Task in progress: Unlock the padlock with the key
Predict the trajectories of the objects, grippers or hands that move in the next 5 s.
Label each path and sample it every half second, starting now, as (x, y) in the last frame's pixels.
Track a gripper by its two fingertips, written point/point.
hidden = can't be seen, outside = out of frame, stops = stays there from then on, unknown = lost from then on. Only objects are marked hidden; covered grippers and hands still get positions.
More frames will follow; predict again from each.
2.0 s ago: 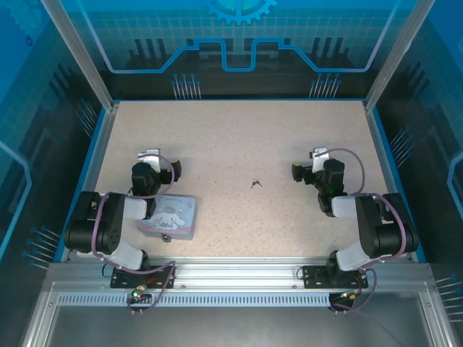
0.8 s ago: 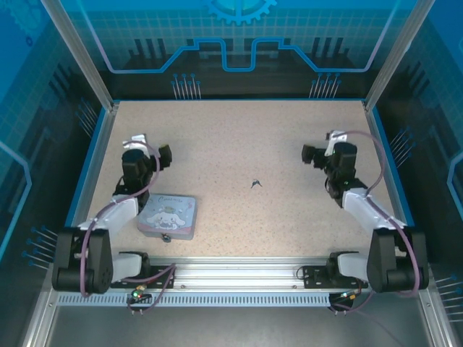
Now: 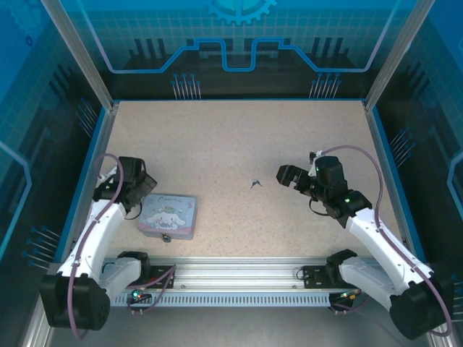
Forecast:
blue cartoon tin box: (167, 217) (167, 217) (200, 210) (210, 207) (210, 207) (205, 204) (201, 195) (201, 192) (201, 192) (203, 190) (212, 179)
small metal padlock: (166, 238) (166, 238) (193, 229) (205, 228) (203, 227) (201, 224) (199, 216) (201, 213) (202, 213) (203, 211) (213, 200)
robot's left gripper: (125, 204)/(145, 184) (144, 211)/(165, 193) (177, 200)/(198, 184) (175, 177)/(197, 164) (173, 181)/(196, 171) (175, 180)/(197, 170) (178, 179)/(198, 166) (177, 171)/(195, 157) (167, 188)/(185, 173) (179, 189)/(197, 175) (189, 179)/(207, 164)
robot's right gripper: (281, 172)/(301, 180) (247, 203)/(270, 207) (234, 201)/(257, 204) (232, 203)/(256, 207) (220, 212)/(244, 217) (210, 194)/(231, 205) (206, 172)/(224, 188) (212, 168)/(230, 184) (213, 174)/(232, 188) (210, 170)/(229, 185) (219, 159)/(237, 176)

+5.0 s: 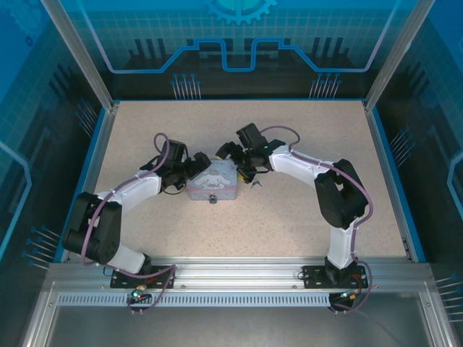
robot's left gripper: (189, 178)/(207, 164) (186, 173)/(204, 158) (172, 168)/(190, 153) (174, 172)/(192, 157) (176, 175)/(193, 159) (177, 175)/(194, 160) stops
robot's right gripper: (219, 159)/(237, 176) (232, 153)/(252, 167) (253, 167)/(265, 167) (253, 175)/(261, 174) (255, 176)/(261, 175) (260, 182)/(266, 181) (255, 185)/(269, 181) (255, 191)/(268, 185) (253, 189)/(262, 183) (254, 191)/(261, 186) (254, 191)/(257, 189)

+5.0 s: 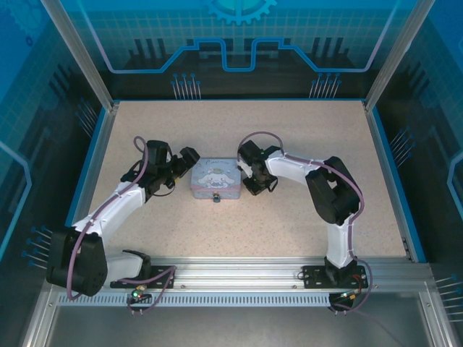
small keys on a ring: hidden hidden hidden hidden hidden (247, 167) (245, 160) (243, 157) (242, 158) (241, 158) (241, 161)
robot's left gripper: (180, 174)/(196, 157) (181, 174)/(197, 158) (185, 175)/(202, 159) (188, 176)/(204, 160) (193, 174)/(208, 159) (213, 170)/(223, 153) (231, 164)/(236, 157) (236, 165)/(240, 163) (240, 163)/(244, 161) (243, 161)/(243, 161) (243, 161)/(244, 161)
robot's right gripper: (254, 191)/(257, 189) (258, 194)/(258, 194) (264, 191)/(264, 191) (266, 204)/(266, 204) (257, 193)/(257, 193) (248, 164)/(248, 164) (247, 156)/(247, 156) (244, 154)/(244, 154) stops

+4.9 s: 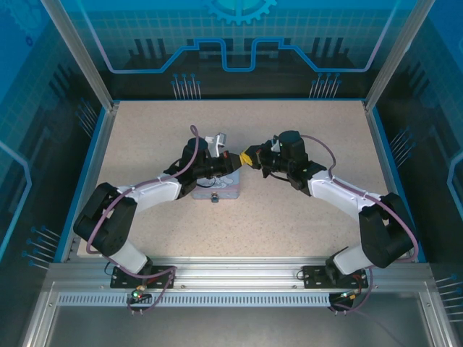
small keys on a ring: (241, 158) (244, 170) (253, 168) (253, 168) hidden hidden hidden (274, 213) stops
robot's left gripper: (244, 161)/(244, 161) (244, 162)/(244, 162) (238, 159)/(244, 157) (208, 144)/(221, 133) (202, 148)/(215, 136) (203, 150)/(215, 137) (204, 152)/(216, 139) stops
robot's right gripper: (243, 154)/(243, 154) (249, 145)/(251, 155) (268, 154)/(276, 163) (250, 164)/(259, 167) (251, 170)/(257, 172) (263, 181)/(263, 181) (274, 210)/(274, 210) (267, 203)/(276, 205) (269, 207)/(278, 208) (268, 208)/(277, 210) (258, 202)/(266, 203)

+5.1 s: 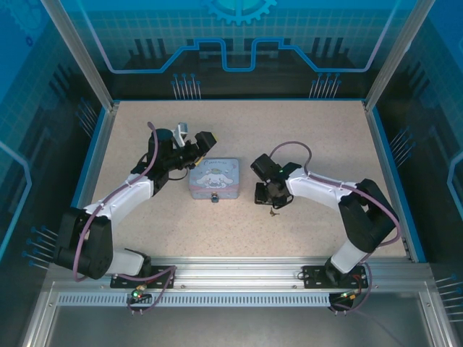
small keys on a ring: (274, 213) (274, 213) (273, 213) hidden hidden hidden hidden (263, 220) hidden hidden hidden
robot's right gripper: (260, 200)/(269, 201) (269, 208)/(276, 208) (270, 212)/(276, 211) (271, 212)/(273, 212) (272, 211)/(272, 211) (270, 205)/(270, 205) (263, 204)/(277, 205) (258, 212)/(271, 210) (259, 216)/(269, 214) (261, 216)/(264, 215) (260, 214)/(260, 214)

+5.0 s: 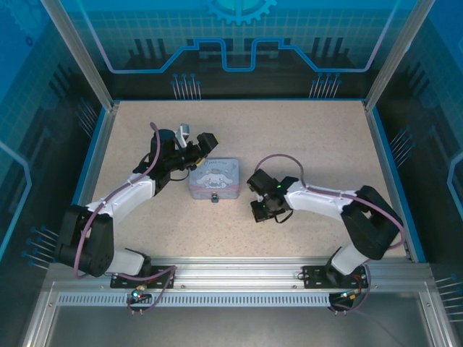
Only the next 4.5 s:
small keys on a ring: hidden (263, 196) (258, 180) (256, 171) (255, 168) (255, 168) (256, 168) (251, 158) (250, 155) (249, 163)
robot's left gripper: (207, 155)/(219, 142) (218, 161)/(230, 150) (238, 174)/(242, 163) (252, 174)/(252, 168) (252, 171)/(252, 166) (254, 171)/(254, 168) (254, 169)/(254, 169) (246, 159)/(246, 159) (244, 158)/(244, 158) (245, 162)/(245, 162)
robot's right gripper: (260, 214)/(260, 214) (263, 190)/(263, 190) (262, 175)/(262, 175) (257, 166)/(257, 166) (259, 165)/(259, 165) (258, 165)/(258, 165) (257, 160)/(261, 170) (271, 150)/(280, 160) (258, 152)/(265, 154) (251, 150)/(255, 151)

